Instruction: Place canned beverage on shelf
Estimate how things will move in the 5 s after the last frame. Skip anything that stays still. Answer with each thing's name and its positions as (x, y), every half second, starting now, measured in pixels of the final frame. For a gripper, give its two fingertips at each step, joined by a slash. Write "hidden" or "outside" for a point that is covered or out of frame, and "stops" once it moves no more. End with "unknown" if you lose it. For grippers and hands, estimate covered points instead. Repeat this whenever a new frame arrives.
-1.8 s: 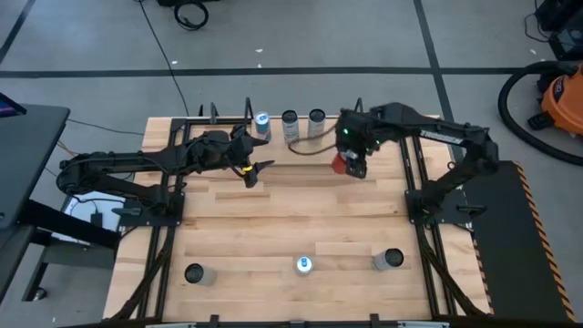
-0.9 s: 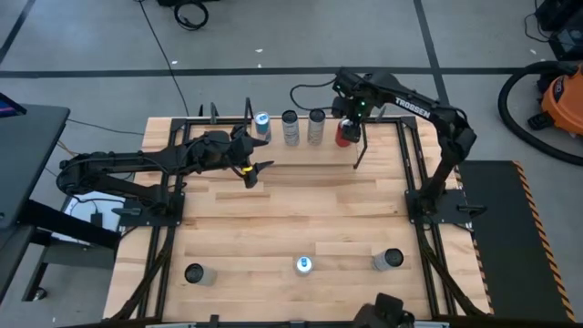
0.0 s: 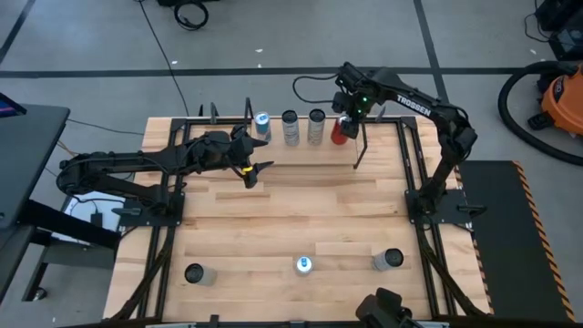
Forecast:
robot's right gripper: (343, 132)/(347, 119) (343, 132)/(348, 119) (342, 133)/(347, 118) (341, 135)/(347, 117) (344, 135)/(352, 118) (354, 172)/(357, 152) (379, 211)/(383, 190) (384, 238)/(387, 215) (394, 257)/(394, 230) (394, 268)/(393, 240) (394, 273)/(394, 245)

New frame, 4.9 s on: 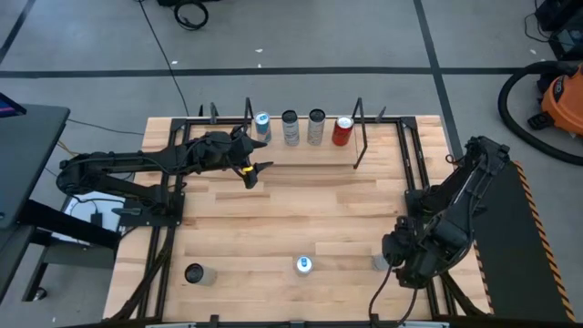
silver can with black top: (388, 260) (388, 260) (388, 260) (382, 255) (370, 242) (343, 208) (325, 188) (321, 187) (320, 189) (321, 191) (323, 193)
robot's right gripper: (394, 273)/(394, 245) (391, 272)/(393, 245) (392, 273)/(396, 248) (392, 269)/(394, 253) (377, 251)/(377, 235) (343, 205)/(344, 190) (331, 193)/(332, 178) (326, 195)/(325, 180) (326, 195)/(325, 180) (326, 195)/(326, 181) (329, 199)/(330, 185)

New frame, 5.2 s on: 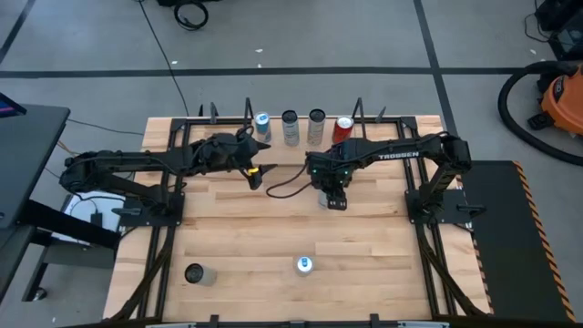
robot's left gripper: (271, 147)/(277, 164) (271, 147)/(278, 164) (270, 148)/(276, 165) (276, 155)/(279, 174) (293, 153)/(296, 173) (317, 162)/(319, 181) (323, 172)/(324, 190) (330, 180)/(330, 199) stops
robot's right gripper: (332, 201)/(332, 187) (329, 202)/(330, 186) (328, 203)/(329, 185) (328, 196)/(330, 178) (336, 188)/(338, 169) (338, 177)/(340, 157) stops

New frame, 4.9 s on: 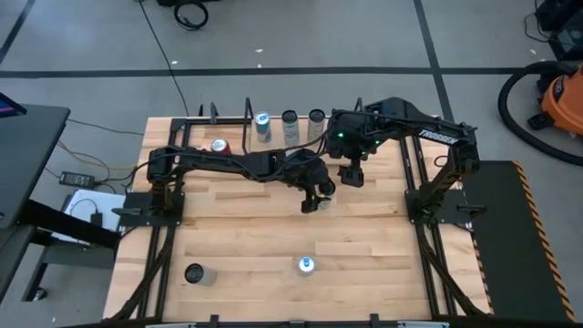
silver can with black top: (323, 195) (323, 195) (323, 195) (321, 192) (309, 175) (297, 156) (289, 146) stops
robot's left gripper: (330, 182)/(330, 200) (331, 180)/(331, 198) (329, 184)/(329, 201) (329, 182)/(329, 197) (317, 168)/(318, 182) (293, 134)/(295, 148) (290, 136)/(291, 149) (293, 134)/(294, 148) stops

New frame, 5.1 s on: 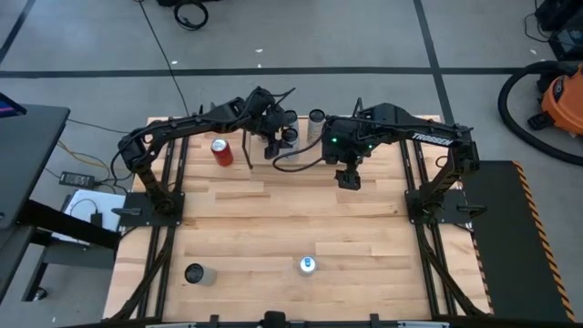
robot's left gripper: (292, 132)/(292, 145) (292, 129)/(292, 144) (295, 126)/(295, 142) (296, 131)/(296, 147) (289, 126)/(290, 143) (272, 124)/(274, 142) (244, 144)/(248, 161) (229, 154)/(234, 170) (223, 131)/(231, 145) (214, 130)/(225, 140) (215, 134)/(226, 143)
robot's right gripper: (336, 180)/(336, 160) (336, 180)/(336, 160) (336, 180)/(336, 160) (336, 181)/(336, 161) (336, 182)/(336, 162) (336, 182)/(337, 162) (337, 183)/(338, 163) (334, 184)/(335, 164) (329, 186)/(328, 166) stops

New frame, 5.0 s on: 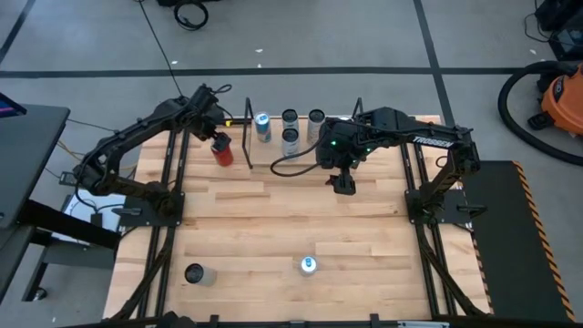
red soda can: (222, 152) (223, 154) (221, 156) (218, 163) (221, 168) (227, 178) (232, 193) (234, 209) (236, 219) (237, 222) (238, 224)
robot's left gripper: (215, 134)/(226, 143) (219, 141)/(230, 149) (217, 143)/(227, 152) (215, 150)/(225, 159) (219, 155)/(227, 165) (226, 167)/(234, 177) (235, 181)/(242, 192) (238, 200)/(243, 214) (241, 211)/(243, 226) (241, 213)/(242, 230) (250, 207)/(250, 225)

